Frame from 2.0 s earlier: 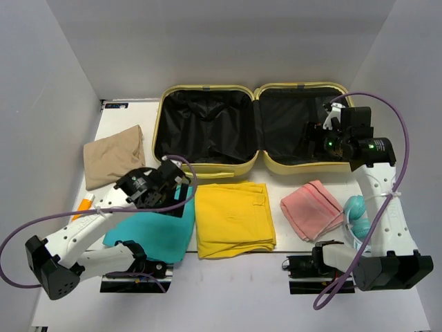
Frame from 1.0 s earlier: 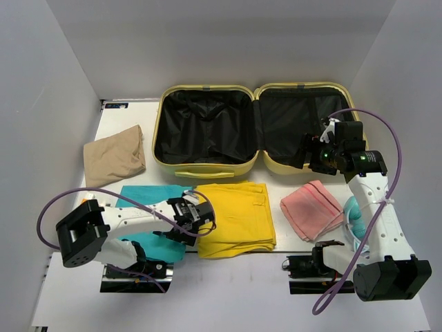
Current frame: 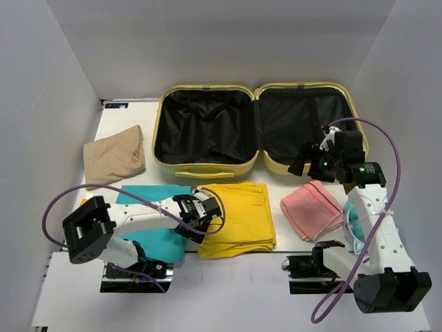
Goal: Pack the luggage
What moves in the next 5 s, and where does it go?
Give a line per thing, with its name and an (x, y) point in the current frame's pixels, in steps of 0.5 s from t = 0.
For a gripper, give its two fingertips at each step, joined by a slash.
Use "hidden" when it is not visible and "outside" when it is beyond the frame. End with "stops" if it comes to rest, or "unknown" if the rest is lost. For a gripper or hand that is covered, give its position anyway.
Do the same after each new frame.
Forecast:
teal folded cloth: (151, 222) (153, 219) (162, 210) (170, 191) (164, 159) (161, 124) (184, 124) (198, 143) (187, 134) (201, 142) (207, 142)
robot's left gripper: (172, 227)/(193, 237) (179, 229)/(179, 229) (184, 203)/(184, 203) (174, 168)/(174, 168) (161, 145)/(161, 145) (152, 104)/(152, 104) (183, 109)/(183, 109) (219, 133)/(219, 133) (196, 115)/(196, 115) (223, 134)/(223, 134) (227, 144)/(247, 147)
robot's right gripper: (289, 169)/(310, 173) (288, 172)/(307, 177) (286, 176)/(305, 181) (286, 176)/(305, 180) (287, 176)/(306, 180) (285, 177)/(304, 183) (289, 178)/(309, 183) (289, 180)/(310, 185) stops

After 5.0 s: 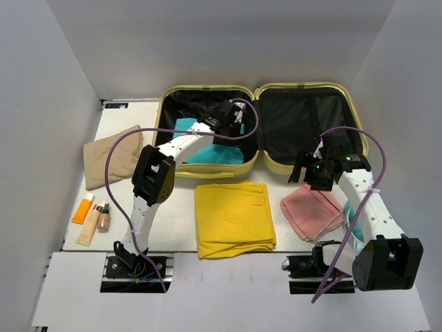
yellow folded garment: (234, 220) (234, 220) (234, 220) (234, 220) (234, 220) (234, 220) (234, 220) (234, 220) (235, 219) (238, 210) (232, 190)
robot's left gripper: (227, 144)/(247, 147) (192, 117)/(209, 115) (177, 140)/(187, 137) (171, 149)/(179, 147) (162, 120)/(184, 115) (173, 213)/(198, 217) (181, 220)/(204, 220) (199, 215)/(217, 213) (206, 214)/(211, 214) (231, 193)/(235, 196) (234, 157)/(238, 160)
robot's right gripper: (289, 182)/(310, 187) (274, 159)/(292, 162) (227, 124)/(231, 123) (227, 138)/(234, 137) (232, 126)/(251, 121) (270, 204)/(291, 200) (262, 218)/(281, 215) (261, 220)/(267, 219) (261, 219)/(265, 219) (265, 212)/(285, 209) (286, 194)/(309, 195)

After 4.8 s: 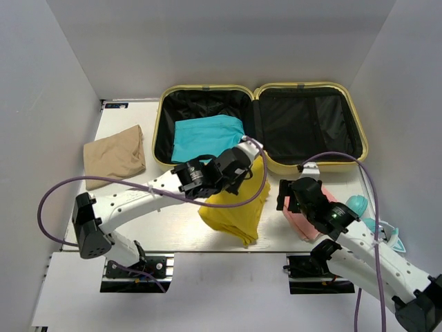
yellow folded garment: (237, 201) (225, 173) (214, 145) (207, 138) (203, 139) stops
robot's left gripper: (236, 177)/(240, 179) (225, 126)/(229, 127) (199, 111)/(203, 111) (183, 126)/(186, 125) (180, 129)/(183, 128) (180, 130)/(183, 128) (180, 130)/(183, 129) (180, 131)/(183, 130) (181, 131)/(183, 130) (180, 129)/(183, 128) (179, 135)/(182, 134)
robot's right gripper: (279, 198)/(301, 198) (291, 189)/(315, 191) (290, 183)/(314, 185) (284, 179)/(308, 179) (235, 128)/(257, 128) (230, 151)/(242, 154) (224, 149)/(238, 154) (225, 138)/(243, 142) (226, 138)/(240, 140) (234, 131)/(234, 131) (234, 129)/(234, 129)

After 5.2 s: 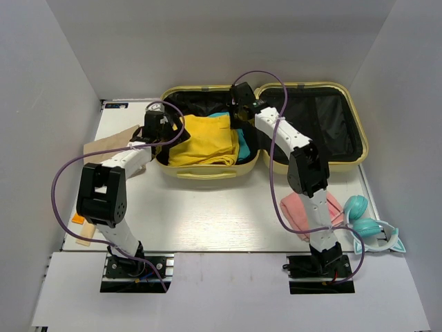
tan folded cloth: (114, 157) (114, 157) (114, 157) (114, 157) (114, 157) (114, 157) (114, 157) (117, 156) (129, 146) (148, 132) (160, 123)
robot's left gripper: (173, 143)/(190, 135) (173, 122)/(192, 117) (177, 156)/(192, 152) (176, 150)/(196, 146) (125, 124)/(148, 118) (129, 145)/(150, 141) (131, 155)/(148, 152) (137, 155)/(137, 155) (133, 128)/(133, 128) (149, 120)/(149, 120) (164, 106)/(165, 106)
robot's right gripper: (232, 127)/(235, 127) (230, 122)/(234, 121) (221, 168)/(221, 168) (221, 162)/(228, 160) (235, 142)/(254, 138) (286, 151)/(311, 150) (294, 153)/(319, 153) (296, 157)/(321, 158) (296, 161)/(320, 162) stops

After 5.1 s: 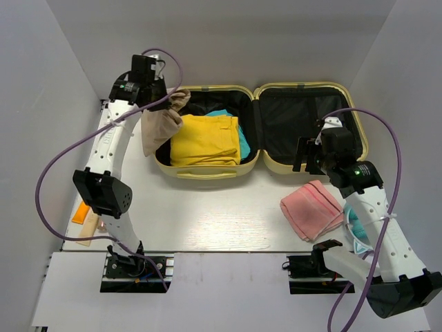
tan folded cloth: (162, 121) (186, 134) (196, 140) (199, 138) stops
pink folded towel: (312, 210) (312, 210) (312, 210) (312, 210) (312, 210) (312, 210) (312, 210) (312, 210) (312, 210) (294, 212) (270, 214)
robot's left gripper: (169, 106)/(170, 106) (206, 132)/(206, 132) (219, 127)/(219, 126) (201, 145)/(223, 143) (204, 144)/(219, 145) (207, 155)/(219, 155) (208, 155)/(218, 155) (203, 133)/(224, 134) (178, 171)/(201, 171) (172, 185)/(196, 187) (168, 187)/(193, 188)
robot's right gripper: (294, 161)/(319, 163) (295, 163)/(320, 164) (294, 163)/(318, 165) (275, 152)/(296, 154) (236, 111)/(250, 116) (224, 127)/(225, 127) (226, 124)/(226, 124) (233, 115)/(252, 111) (287, 185)/(310, 187) (290, 195)/(311, 198) (246, 201)/(264, 199)

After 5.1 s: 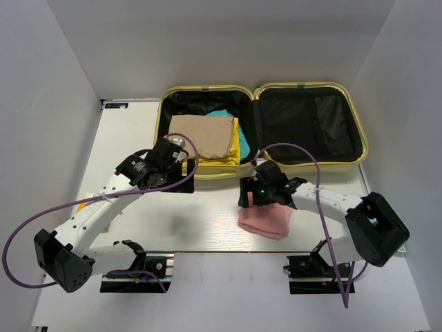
pink folded towel: (267, 214) (255, 216) (256, 218) (264, 219) (269, 201) (258, 167) (232, 141) (207, 130) (198, 130) (194, 131) (194, 131)
robot's left gripper: (169, 188)/(193, 189) (189, 203)/(212, 205) (224, 213)/(244, 209) (242, 222)/(250, 221) (258, 201)/(259, 201) (261, 158)/(262, 158) (220, 127)/(221, 128) (192, 121)/(193, 121) (181, 128)/(182, 128) (179, 127)/(179, 127) (173, 130)/(186, 128)
robot's right gripper: (238, 204)/(256, 201) (246, 191)/(266, 188) (285, 194)/(309, 197) (291, 197)/(315, 200) (297, 194)/(322, 198) (303, 189)/(328, 193) (302, 185)/(327, 188) (297, 180)/(322, 182) (293, 179)/(318, 180) (271, 166)/(295, 163) (235, 145)/(251, 142)

